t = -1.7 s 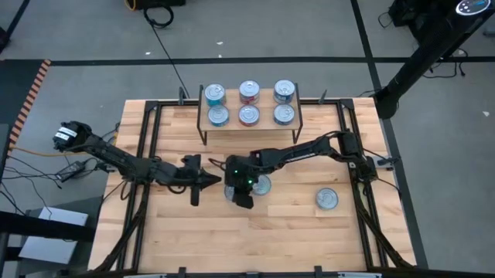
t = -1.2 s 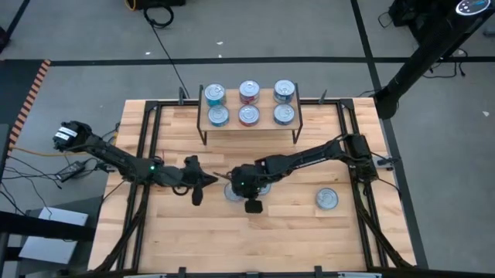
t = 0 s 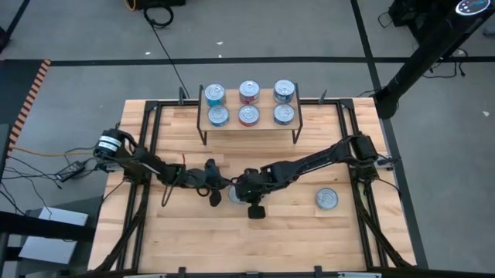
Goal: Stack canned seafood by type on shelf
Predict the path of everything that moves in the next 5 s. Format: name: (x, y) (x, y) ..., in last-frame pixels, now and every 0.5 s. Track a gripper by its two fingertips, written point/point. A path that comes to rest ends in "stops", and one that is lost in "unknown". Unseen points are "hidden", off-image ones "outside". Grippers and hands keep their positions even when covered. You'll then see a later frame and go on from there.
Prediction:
blue-labelled seafood can: (239, 194) (239, 194) (238, 194) (236, 195) (233, 196) (232, 196) (232, 196) stops
robot's left gripper: (232, 182)/(232, 182) (238, 183)/(238, 183) (238, 185)/(238, 185) (238, 186)/(238, 186) (239, 191)/(239, 191) (236, 192)/(236, 192) (223, 190)/(223, 190) (221, 191)/(222, 194) (220, 186)/(222, 197) stops
robot's right gripper: (243, 201)/(243, 201) (249, 205)/(249, 204) (246, 204)/(246, 204) (238, 201)/(238, 201) (235, 195)/(235, 195) (235, 194)/(235, 194) (234, 193)/(234, 193) (234, 191)/(234, 191) (234, 190)/(234, 190) (234, 186)/(234, 185) (233, 180)/(233, 180)

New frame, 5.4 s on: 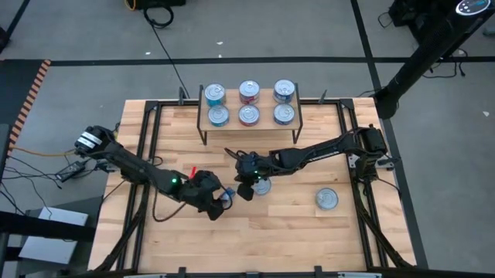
blue-labelled seafood can: (227, 196) (227, 196) (230, 197) (236, 203) (237, 205) (237, 205) (237, 205) (237, 204) (237, 203) (235, 201) (234, 200)
robot's left gripper: (220, 188)/(227, 200) (222, 192)/(228, 202) (229, 194)/(231, 196) (233, 196)/(236, 200) (236, 190)/(236, 190) (229, 195)/(229, 195) (232, 186)/(232, 186) (237, 191)/(237, 191) (238, 190)/(238, 190) (238, 191)/(238, 191) (238, 194)/(238, 194)
robot's right gripper: (235, 180)/(235, 179) (245, 176)/(245, 175) (253, 163)/(253, 163) (256, 159)/(256, 159) (260, 181)/(260, 180) (254, 184)/(254, 184) (251, 204)/(251, 203) (248, 219)/(248, 219) (241, 211)/(241, 211) (236, 206)/(237, 206) (234, 200)/(234, 200)

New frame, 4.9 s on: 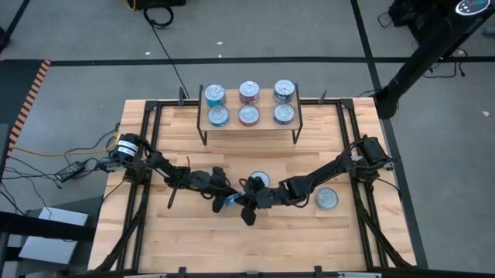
blue-labelled seafood can: (234, 200) (234, 198) (234, 198) (234, 198) (233, 198) (232, 199) (232, 199) (231, 198) (230, 196) (241, 172) (277, 116)
robot's left gripper: (238, 194)/(238, 194) (238, 194)/(238, 194) (236, 193)/(236, 193) (236, 192)/(236, 192) (235, 191)/(235, 191) (235, 191)/(235, 191) (235, 192)/(235, 192) (235, 191)/(235, 192) (235, 188)/(235, 188) (222, 172)/(222, 172) (223, 172)/(223, 172)
robot's right gripper: (234, 201)/(235, 200) (233, 199)/(234, 198) (233, 200)/(233, 199) (236, 201)/(238, 193) (238, 202)/(239, 189) (234, 204)/(235, 188) (234, 207)/(234, 192) (236, 205)/(236, 194) (235, 201)/(235, 192) (240, 180)/(239, 172) (277, 127)/(280, 119)

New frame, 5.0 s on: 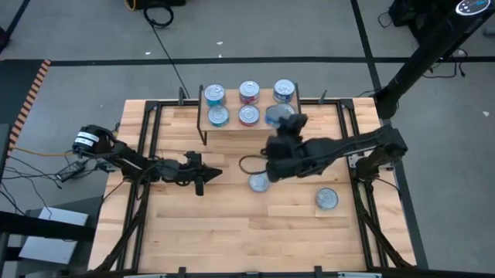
blue-labelled seafood can: (277, 116) (279, 113) (282, 110) (284, 108) (282, 108) (278, 110) (285, 113) hidden hidden (285, 113) (285, 113)
robot's right gripper: (277, 127)/(280, 119) (285, 124)/(287, 116) (285, 120)/(287, 113) (284, 115)/(286, 107) (282, 119)/(285, 110) (281, 123)/(284, 113) (287, 124)/(289, 115) (283, 119)/(285, 111) (274, 139)/(274, 138) (284, 176)/(284, 176) (323, 203)/(323, 203)

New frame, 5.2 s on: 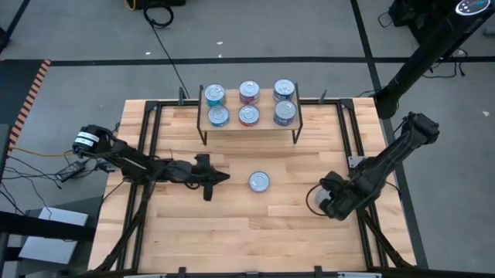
teal-labelled seafood can: (326, 198) (316, 205) (307, 211) (303, 214) (302, 215) (297, 218) (294, 219) (291, 220) (284, 218) (275, 213) (273, 211)
robot's left gripper: (230, 177)/(230, 177) (237, 179)/(237, 179) (242, 179)/(242, 179) (242, 181)/(242, 181) (242, 182)/(242, 182) (242, 182)/(242, 182) (242, 185)/(242, 186) (246, 192)/(246, 192) (260, 200)/(260, 200) (261, 200)/(261, 200) (261, 192)/(261, 192)
robot's right gripper: (333, 196)/(333, 196) (331, 198)/(331, 198) (310, 212)/(310, 212) (312, 212)/(312, 212) (318, 208)/(318, 207) (306, 216)/(306, 216) (302, 223)/(302, 223) (306, 217)/(307, 216) (299, 226)/(299, 226) (285, 225)/(285, 225) (288, 220)/(288, 220)

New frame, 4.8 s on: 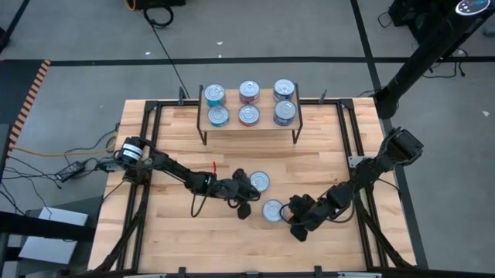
teal-labelled seafood can: (273, 211) (273, 211) (273, 211) (272, 211) (269, 211) (266, 213) stops
robot's right gripper: (288, 223)/(288, 222) (285, 217)/(285, 217) (284, 217)/(284, 217) (284, 217)/(284, 217) (276, 218)/(276, 218) (278, 226)/(278, 225) (277, 223)/(277, 222) (276, 222)/(276, 222) (270, 228)/(270, 228) (269, 226)/(269, 226) (266, 224)/(266, 224)

